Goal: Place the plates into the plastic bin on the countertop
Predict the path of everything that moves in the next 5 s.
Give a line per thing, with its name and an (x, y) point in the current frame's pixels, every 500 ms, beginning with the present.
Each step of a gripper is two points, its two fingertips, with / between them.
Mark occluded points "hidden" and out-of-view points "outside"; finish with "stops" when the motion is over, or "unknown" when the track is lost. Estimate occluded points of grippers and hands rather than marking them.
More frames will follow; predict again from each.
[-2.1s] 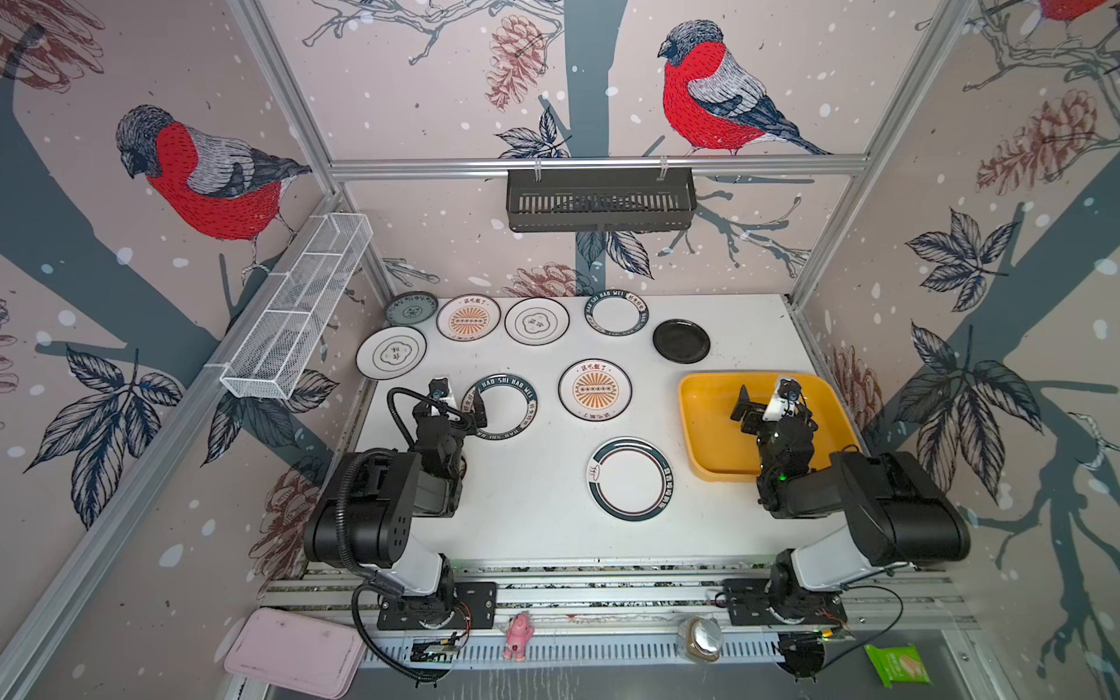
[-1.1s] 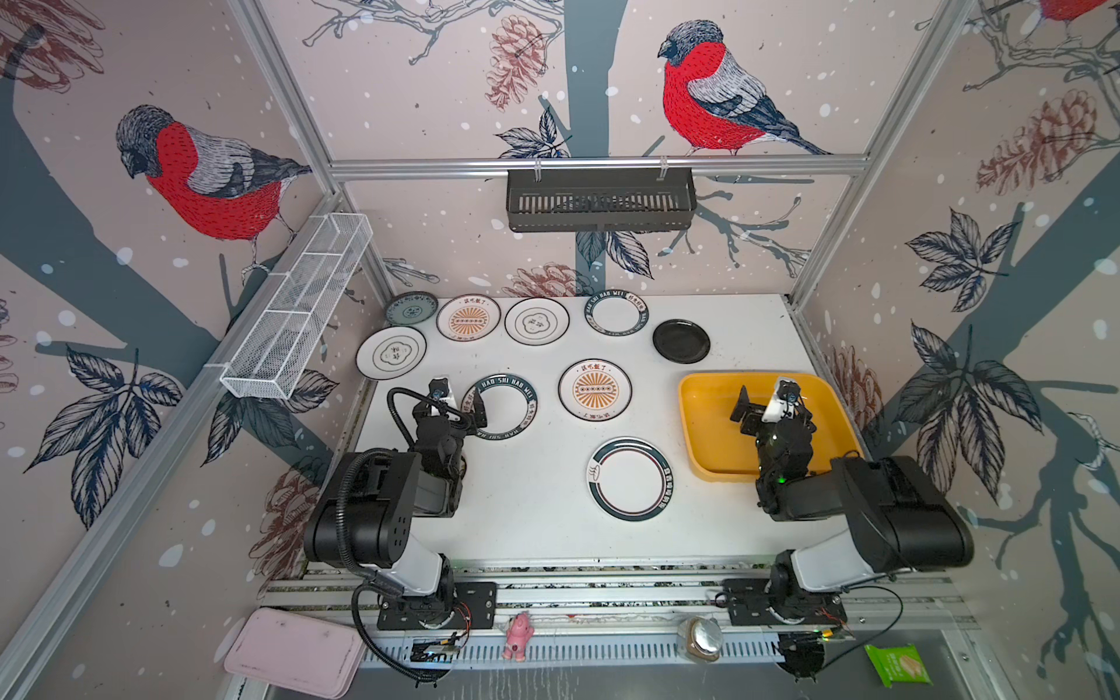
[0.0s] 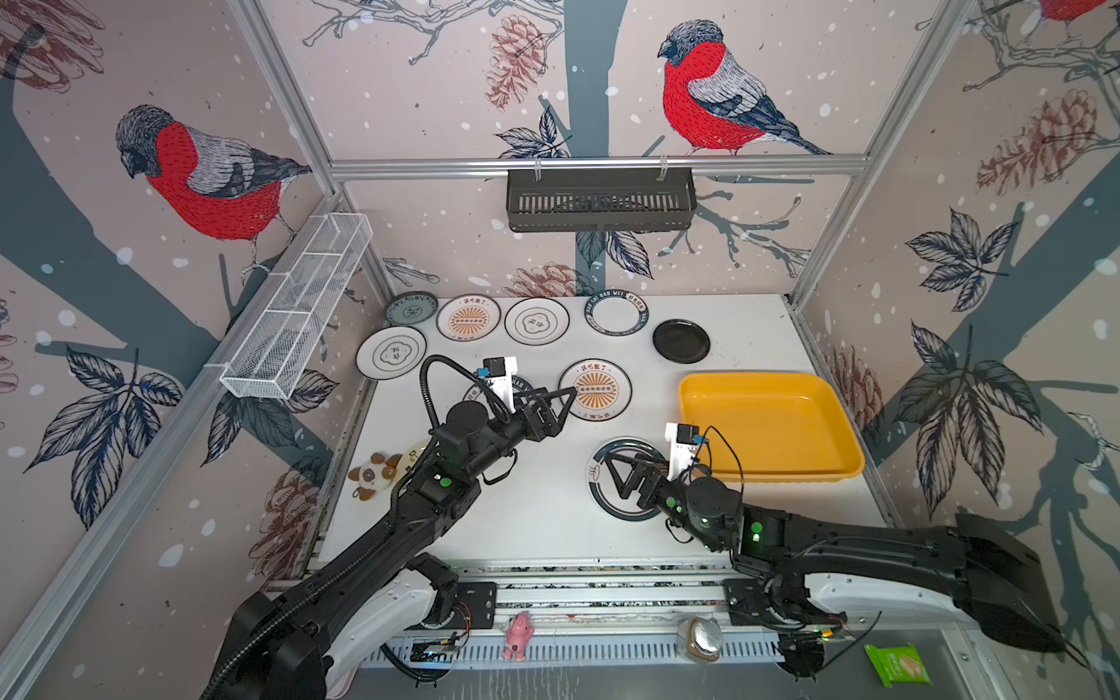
white plate with green and red striped rim: (630, 480) (630, 480) (630, 480) (630, 480) (630, 480) (630, 480) (617, 470) (615, 457) (634, 429) (663, 402) (700, 390)
robot's left gripper: (547, 390)/(574, 390) (575, 394)/(597, 401) (582, 406)/(602, 404) (563, 373)/(599, 383) (561, 375)/(597, 388) (561, 374)/(597, 387) (569, 380)/(604, 393) (568, 380)/(602, 392) (563, 376)/(598, 389) (560, 376)/(594, 389) (568, 380)/(603, 391)
robot's right gripper: (606, 453)/(631, 455) (639, 409)/(663, 421) (627, 444)/(659, 463) (636, 460)/(668, 483) (645, 475)/(675, 499) (648, 481)/(666, 496) (646, 476)/(646, 476) (647, 465)/(648, 466) (661, 436)/(662, 436) (697, 416)/(697, 417) (732, 402)/(732, 403)

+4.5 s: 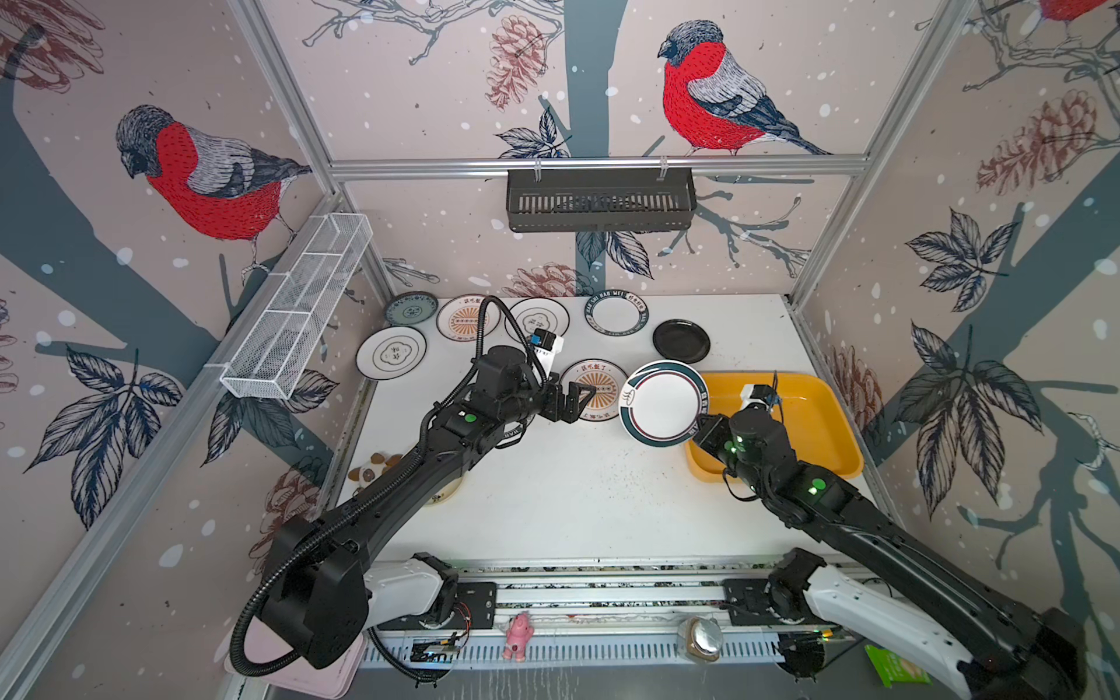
white plate with green and red striped rim: (663, 402) (700, 390) (707, 390) (736, 393) (761, 404) (758, 412) (749, 420) stops
robot's left gripper: (560, 376)/(594, 389) (568, 380)/(603, 391) (588, 369)/(624, 376) (608, 361)/(641, 373) (630, 375)/(656, 393) (628, 375)/(655, 395) (618, 372)/(648, 392) (614, 372)/(645, 393) (613, 381)/(643, 400) (593, 377)/(624, 391) (538, 362)/(578, 370)
robot's right gripper: (697, 416)/(697, 417) (732, 402)/(732, 403) (740, 398)/(741, 398) (766, 406)/(767, 407) (792, 420)/(793, 421) (795, 422)/(796, 423) (785, 425)/(785, 426) (787, 430)/(790, 434) (790, 424)/(800, 436) (795, 384)/(822, 409) (702, 359)/(735, 378)

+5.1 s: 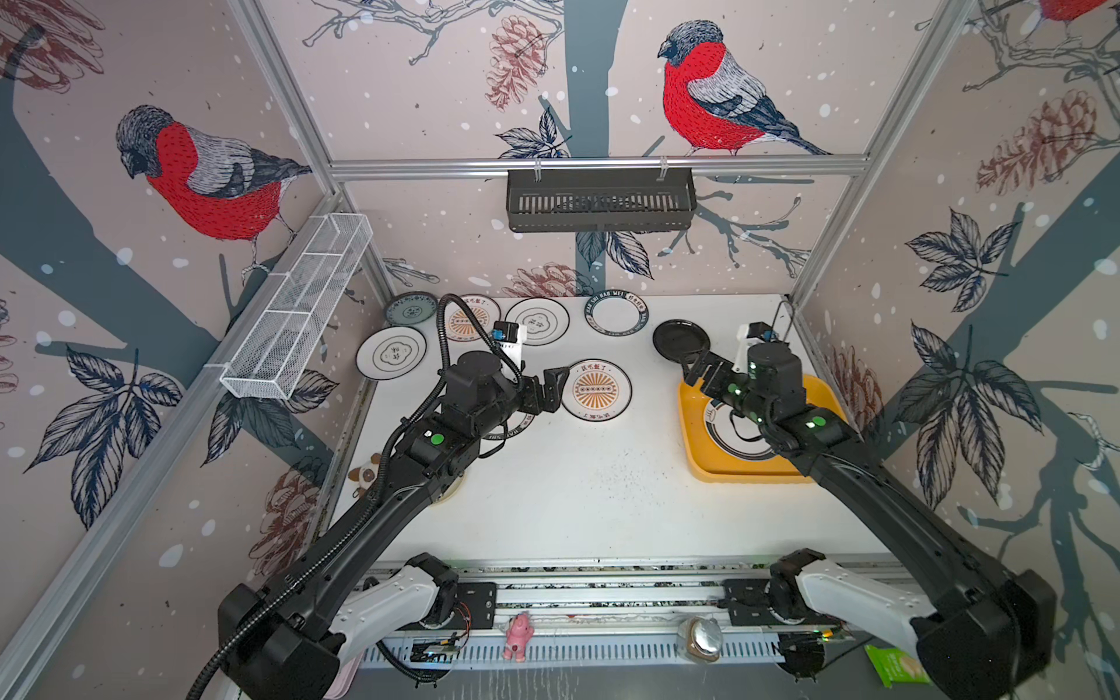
white plate with orange sunburst: (595, 390) (595, 390) (595, 390) (595, 390) (594, 390) (592, 386) (602, 384) (615, 380) (646, 384) (690, 395) (735, 407)
robot's left gripper: (526, 363)/(567, 370) (495, 359)/(536, 362) (497, 363)/(532, 362) (504, 363)/(536, 362) (501, 359)/(533, 358) (496, 358)/(529, 357) (501, 364)/(532, 360) (531, 370)/(562, 368) (573, 378)/(604, 381) (624, 371)/(654, 382) (633, 378)/(663, 389)
robot's right gripper: (683, 355)/(715, 372) (620, 358)/(649, 372) (613, 377)/(638, 391) (620, 390)/(634, 398) (624, 392)/(627, 394) (622, 382)/(623, 382) (634, 378)/(635, 378) (643, 372)/(644, 372) (681, 378)/(681, 379) (736, 395)/(737, 395) (782, 411)/(783, 412)

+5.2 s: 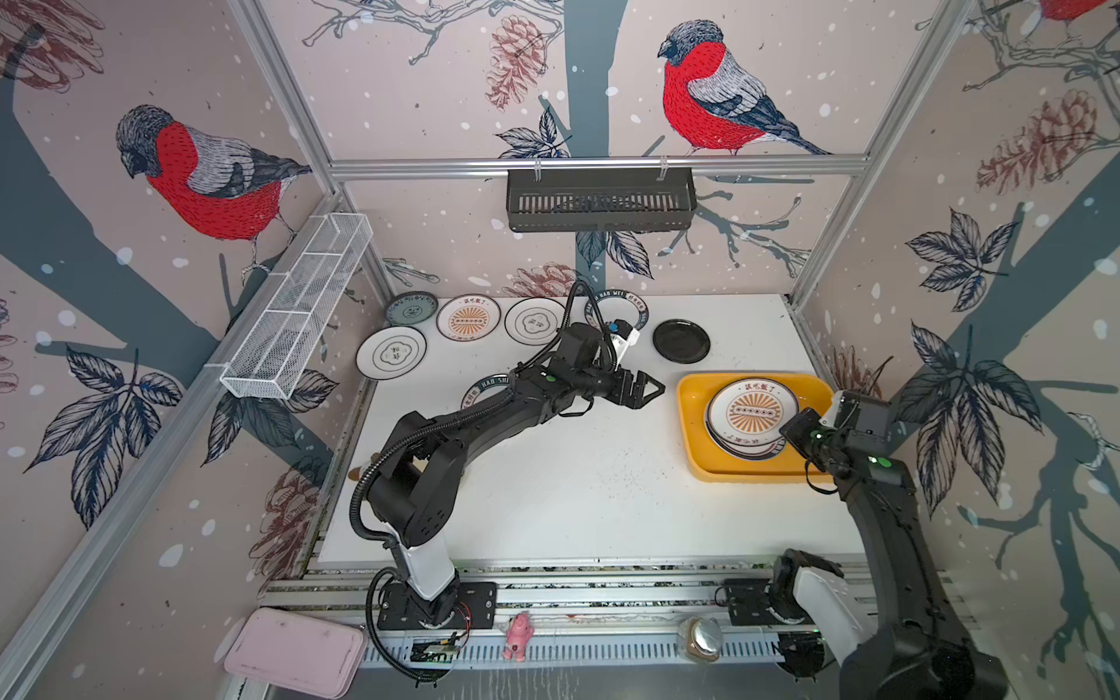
robot's left gripper: (634, 378)/(664, 389) (633, 381)/(662, 392) (634, 379)/(663, 391) (635, 376)/(664, 388) (635, 378)/(664, 390) (633, 378)/(662, 391) (603, 386)/(635, 403) (558, 370)/(596, 381) (528, 365)/(568, 369) (498, 370)/(537, 363) (487, 361)/(524, 348)
robot's right gripper: (787, 421)/(788, 422) (783, 421)/(783, 422) (785, 427)/(786, 428) (783, 431)/(785, 435) (779, 433)/(787, 443) (779, 415)/(802, 442) (771, 394)/(801, 423) (743, 364)/(775, 391) (674, 321)/(703, 346) (636, 297)/(663, 321) (625, 302)/(647, 324)

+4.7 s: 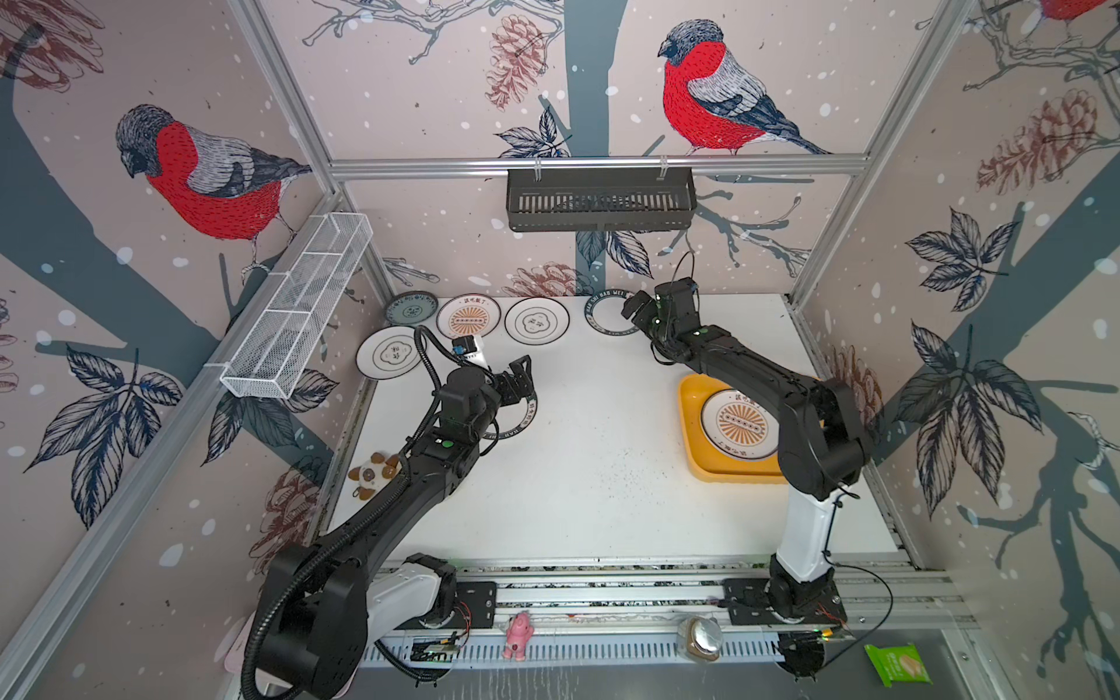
white plate with green lettered rim: (616, 313) (616, 313) (616, 313) (616, 313) (616, 313) (614, 315) (616, 317) (608, 325) (595, 339) (588, 356) (621, 365)
robot's left gripper: (491, 368)/(528, 358) (490, 351)/(527, 339) (498, 344)/(534, 333) (499, 343)/(535, 333) (497, 343)/(533, 332) (493, 342)/(529, 331) (502, 337)/(538, 330) (528, 352)/(564, 351) (523, 354)/(561, 358) (514, 361)/(551, 362) (519, 358)/(552, 361)
robot's right gripper: (628, 299)/(653, 323) (624, 310)/(643, 330) (624, 312)/(638, 328) (627, 317)/(637, 331) (636, 325)/(638, 328) (638, 322)/(638, 323) (641, 322)/(642, 323) (637, 328)/(638, 329) (626, 347)/(626, 347) (621, 359)/(622, 359) (655, 374)/(655, 374)

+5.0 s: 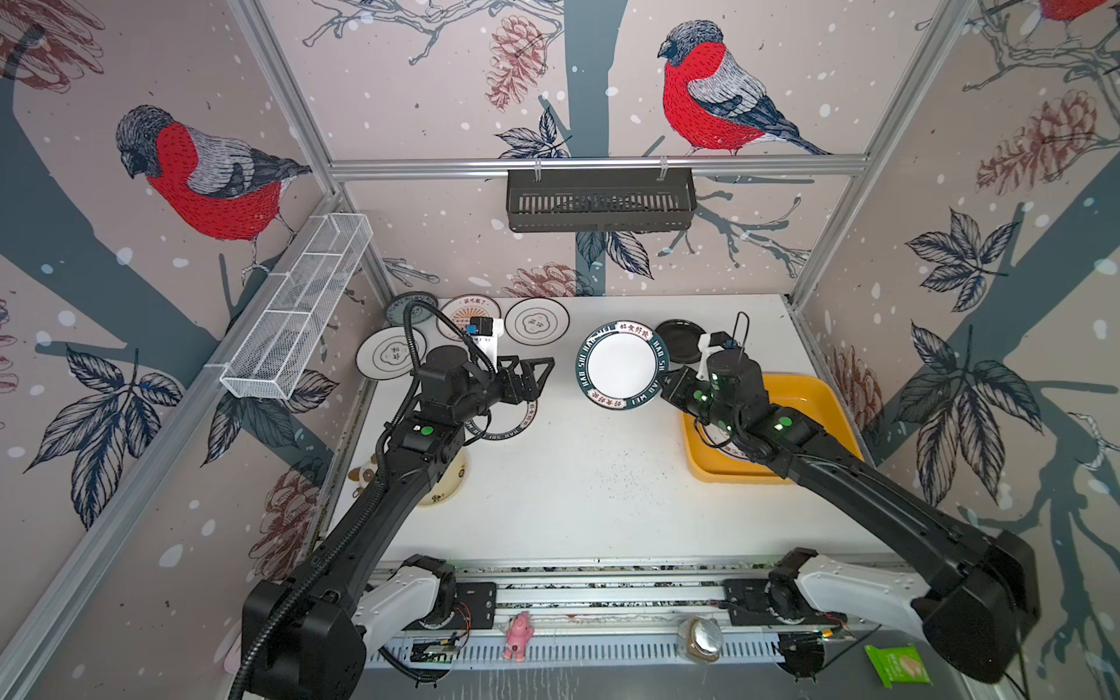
white plate with green lettered rim: (623, 366) (658, 369) (698, 375) (713, 387) (728, 397) (740, 416) stops
robot's left gripper: (519, 358)/(552, 361) (518, 353)/(551, 359) (532, 358)/(561, 368) (574, 379)/(595, 390) (603, 411)/(622, 421) (615, 429)/(635, 441) (612, 428)/(634, 441) (609, 425)/(633, 440) (607, 423)/(632, 438) (604, 421)/(629, 435) (574, 394)/(604, 403)
robot's right gripper: (657, 374)/(658, 375) (691, 383)/(692, 384) (730, 392)/(730, 393) (744, 404)/(745, 405) (758, 413)/(759, 414) (770, 435)/(770, 436) (773, 441)/(774, 442) (774, 437)/(774, 438) (771, 431)/(778, 444) (772, 420)/(787, 446) (771, 402)/(793, 435)

